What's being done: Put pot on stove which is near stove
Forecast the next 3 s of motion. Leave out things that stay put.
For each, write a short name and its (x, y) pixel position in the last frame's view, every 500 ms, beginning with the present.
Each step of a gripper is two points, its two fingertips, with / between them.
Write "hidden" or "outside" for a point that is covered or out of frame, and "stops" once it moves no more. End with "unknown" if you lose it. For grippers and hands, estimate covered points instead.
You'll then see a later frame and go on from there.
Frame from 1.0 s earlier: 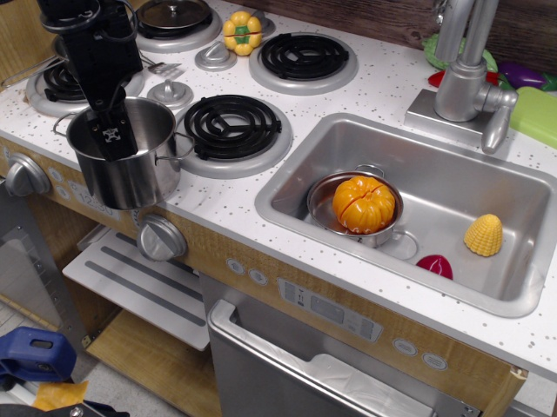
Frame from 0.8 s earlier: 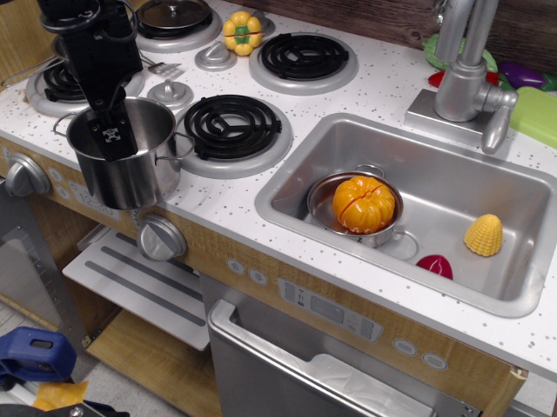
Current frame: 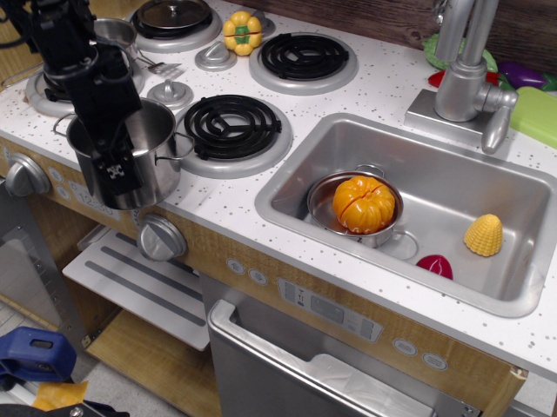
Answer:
tall steel pot with two handles: (124, 153) (124, 153) (111, 157) (152, 119) (190, 89) (209, 94) (222, 96)
black robot gripper: (126, 192)/(136, 146) (127, 203)/(136, 156) (123, 198)/(125, 187) (166, 166)/(167, 155) (205, 133)/(205, 123) (220, 133)/(220, 123) (231, 133)/(230, 123)

